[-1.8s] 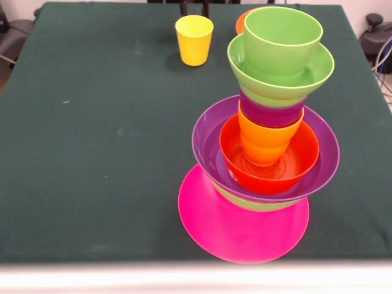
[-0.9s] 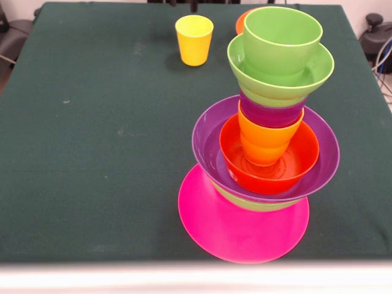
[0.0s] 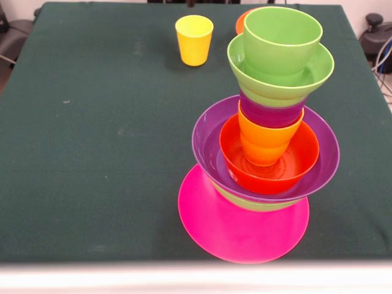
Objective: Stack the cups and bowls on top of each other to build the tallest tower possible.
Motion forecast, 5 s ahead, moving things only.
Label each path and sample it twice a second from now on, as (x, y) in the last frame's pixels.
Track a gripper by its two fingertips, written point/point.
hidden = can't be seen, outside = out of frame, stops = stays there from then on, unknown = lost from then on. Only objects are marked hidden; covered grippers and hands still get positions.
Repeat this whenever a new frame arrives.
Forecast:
robot gripper: (169, 1)/(191, 6) (173, 3)/(195, 9) (175, 12)/(197, 13) (177, 19)/(199, 17) (175, 23)/(197, 19) (162, 17)/(184, 20) (153, 10)/(176, 17) (151, 8)/(175, 14) (154, 9)/(177, 14) (167, 11)/(191, 17) (178, 18)/(201, 22)

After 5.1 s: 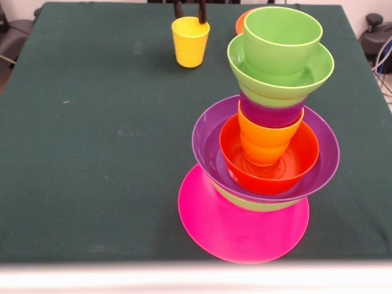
yellow cup: (190, 41) (196, 39) (197, 38) (201, 37) (191, 33) (192, 31) (199, 23) (200, 14) (200, 11) (207, 6) (220, 1)
robot gripper: (179, 20)/(203, 23) (181, 32)/(205, 33) (181, 32)/(203, 31) (184, 37)/(192, 33) (174, 32)/(182, 29) (174, 31)/(182, 27) (181, 23)/(189, 19) (181, 11)/(189, 7) outside outside outside

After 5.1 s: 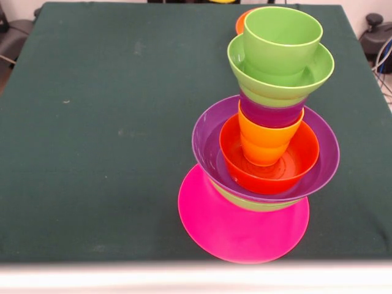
yellow cup: (222, 0) hidden hidden hidden hidden hidden hidden hidden hidden hidden (251, 2)

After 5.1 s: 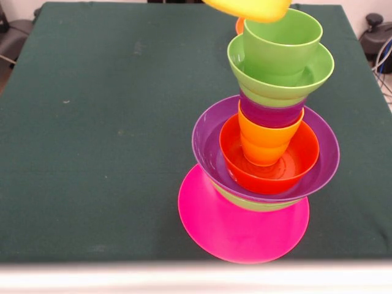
yellow cup: (251, 2) (249, 9) (255, 15) (273, 16) (292, 9) (309, 5) (321, 9) (326, 14) (324, 12) (315, 12) (308, 13)

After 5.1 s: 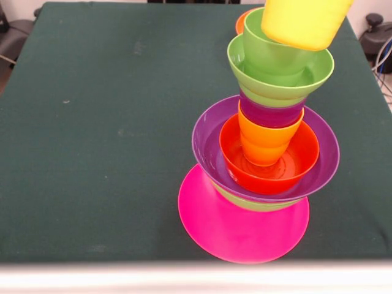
yellow cup: (306, 13) (292, 12) (272, 12) (276, 13) (283, 11) (289, 5) (291, 3) (293, 3) (296, 8) (296, 11) (292, 14)

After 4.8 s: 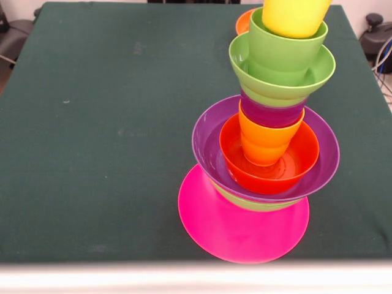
yellow cup: (296, 11) (288, 17) (286, 25) stops

